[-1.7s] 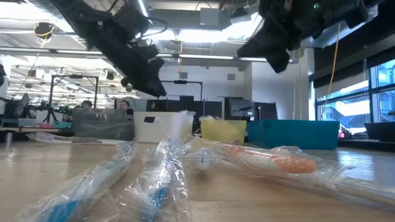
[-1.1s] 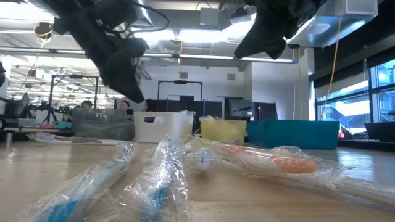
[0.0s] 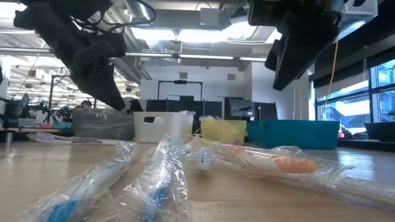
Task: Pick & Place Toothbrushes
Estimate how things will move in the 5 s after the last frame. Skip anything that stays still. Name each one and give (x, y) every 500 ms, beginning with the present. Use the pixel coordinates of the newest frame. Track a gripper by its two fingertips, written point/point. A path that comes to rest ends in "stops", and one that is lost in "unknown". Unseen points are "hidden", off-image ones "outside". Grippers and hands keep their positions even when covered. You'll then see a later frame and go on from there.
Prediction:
wrapped orange and yellow toothbrush: (252, 152) (252, 152) (252, 152) (252, 152) (252, 152) (253, 152) (262, 152) (274, 145) (264, 122) (240, 95) (221, 93)
robot's left gripper: (122, 109)/(123, 108) (120, 109)/(121, 107) (118, 110)/(119, 109) (115, 112)/(116, 111) (114, 112)/(115, 112) (114, 112)/(115, 112) (114, 112)/(115, 112) (114, 112)/(115, 112) (107, 116)/(108, 116) (101, 120)/(100, 120) (98, 121)/(98, 121)
robot's right gripper: (281, 85)/(278, 88) (245, 51)/(243, 66) (248, 77)/(247, 87) (242, 92)/(247, 99) (233, 132)/(245, 137) (229, 143)/(242, 147) (233, 161)/(245, 162) (244, 159)/(246, 159) (250, 112)/(251, 112) (235, 94)/(236, 94) (216, 88)/(217, 88)

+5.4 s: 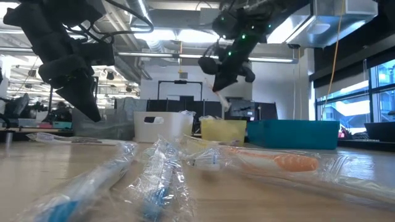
wrapped orange and yellow toothbrush: (218, 96) (218, 109) (218, 120) (219, 122) stops
wrapped purple and white toothbrush: (77, 140) (77, 140) (77, 140) (77, 140) (77, 140) (77, 140) (77, 140) (75, 140) (79, 134) (112, 115) (140, 90)
robot's left gripper: (99, 121)/(98, 121) (99, 121)/(98, 121) (100, 120)/(97, 122) (105, 118)/(95, 124) (110, 122)/(102, 128) (102, 141)/(94, 148) (95, 148)/(90, 150) (92, 149)/(91, 149) (100, 138)/(100, 139) (131, 113)/(130, 113) (157, 84)/(157, 83)
robot's right gripper: (214, 90)/(215, 90) (215, 114)/(216, 114) (217, 121)/(218, 121) (217, 122)/(223, 123) (222, 105)/(230, 106) (236, 99)/(242, 99) (249, 98)/(252, 97) (263, 91)/(264, 90) (293, 111)/(293, 111) (293, 127)/(293, 127) (236, 96)/(236, 96)

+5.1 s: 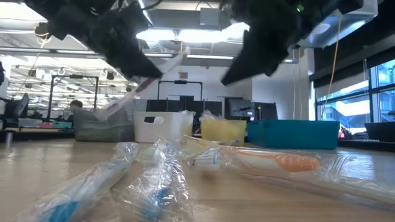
wrapped purple and white toothbrush: (144, 85) (160, 58) (168, 60) (175, 61) (186, 59) (208, 60) (235, 68) (262, 77) (280, 89) (285, 105) (288, 121)
robot's left gripper: (160, 78)/(160, 77) (174, 46)/(174, 45) (183, 35)/(183, 34) (190, 42)/(190, 41) (190, 44)/(189, 42) (185, 62)/(185, 58) (177, 80)/(176, 76) (174, 84)/(174, 81) stops
robot's right gripper: (225, 85)/(225, 85) (196, 46)/(199, 49) (181, 19)/(188, 29) (185, 32)/(187, 35) (186, 32)/(187, 34) (211, 36)/(212, 37) (234, 39)/(235, 40) (257, 56)/(258, 57) (280, 76)/(282, 76) (285, 101)/(286, 101) (280, 118)/(281, 118)

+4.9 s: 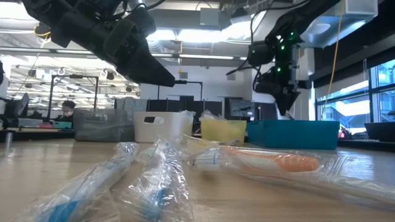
wrapped green and white toothbrush: (151, 155) (151, 155) (151, 155) (151, 155) (151, 155) (151, 155) (151, 155) (151, 155) (157, 153) (161, 140) (151, 112)
wrapped blue and white toothbrush: (160, 181) (160, 181) (160, 181) (160, 181) (160, 181) (160, 181) (160, 181) (160, 181) (198, 179) (252, 175) (252, 175)
wrapped orange and white toothbrush: (256, 160) (256, 160) (256, 160) (256, 160) (256, 160) (256, 160) (256, 160) (256, 160) (277, 160) (308, 159) (308, 159)
wrapped toothbrush with yellow bristles: (290, 171) (290, 171) (290, 171) (290, 171) (290, 171) (290, 171) (290, 171) (290, 171) (301, 169) (318, 166) (318, 166)
robot's left gripper: (174, 85)/(174, 81) (166, 95)/(165, 91) (158, 88)/(148, 86) (162, 88)/(152, 89) (170, 81)/(157, 83) (177, 86)/(165, 88) (174, 131)/(154, 135) (165, 153)/(143, 157) (145, 157)/(138, 158) (138, 153)/(135, 154) (137, 116)/(134, 116)
robot's right gripper: (282, 115)/(284, 115) (272, 126)/(275, 126) (273, 129)/(276, 128) (268, 114)/(277, 113) (271, 100)/(278, 100) (270, 108)/(275, 109) (268, 107)/(271, 108) (267, 106)/(269, 107) stops

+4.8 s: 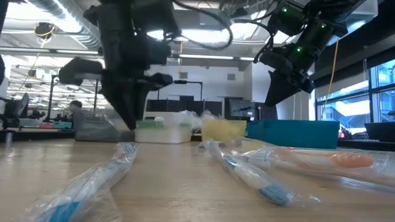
wrapped green and white toothbrush: (154, 124) (147, 102) (139, 88) (130, 86) (117, 106) (108, 119) (106, 124) (105, 127) stops
robot's left gripper: (136, 129)/(133, 130) (131, 108)/(130, 109) (126, 98)/(126, 98) (121, 87)/(122, 87) (107, 109)/(109, 110) (104, 121)/(106, 122) (102, 120)/(108, 122) (104, 107)/(111, 109) (120, 87)/(126, 84) (117, 78)/(117, 71) (101, 88)/(99, 81)
robot's right gripper: (266, 105)/(269, 106) (266, 101)/(268, 103) (253, 77)/(254, 78) (246, 56)/(247, 57) (243, 46)/(243, 46) (239, 37)/(239, 37) (225, 24)/(225, 24) (250, 63)/(250, 63) (251, 98)/(252, 98) (209, 84)/(212, 89) (183, 29)/(191, 52)

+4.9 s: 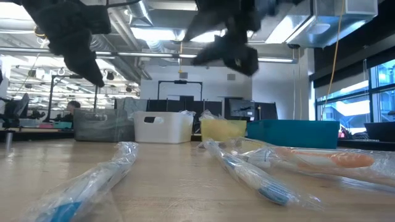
wrapped blue and white toothbrush: (252, 175) (253, 176) (255, 176) (252, 174) (241, 164) (229, 144) (218, 104) (232, 98) (198, 84) (182, 72) (177, 65)
wrapped orange and white toothbrush: (308, 159) (308, 159) (308, 159) (308, 159) (316, 159) (346, 157) stops
wrapped toothbrush with yellow bristles: (318, 166) (318, 166) (318, 166) (318, 166) (322, 165) (335, 160) stops
robot's left gripper: (103, 86)/(101, 79) (101, 89)/(99, 83) (101, 89)/(100, 83) (101, 89)/(100, 83) (101, 89)/(100, 83) (99, 90)/(97, 85) (104, 88)/(103, 84) (133, 77)/(132, 70) (142, 80)/(141, 73) (169, 73)/(168, 63) (185, 63)/(184, 52)
robot's right gripper: (187, 43)/(195, 64) (203, 79)/(214, 95) (211, 131)/(224, 140) (207, 156)/(226, 160) (209, 157)/(214, 157) (195, 144)/(195, 144) (184, 92)/(184, 92) (208, 77)/(208, 77) (183, 67)/(183, 67) (169, 41)/(169, 41) (168, 37)/(168, 37)

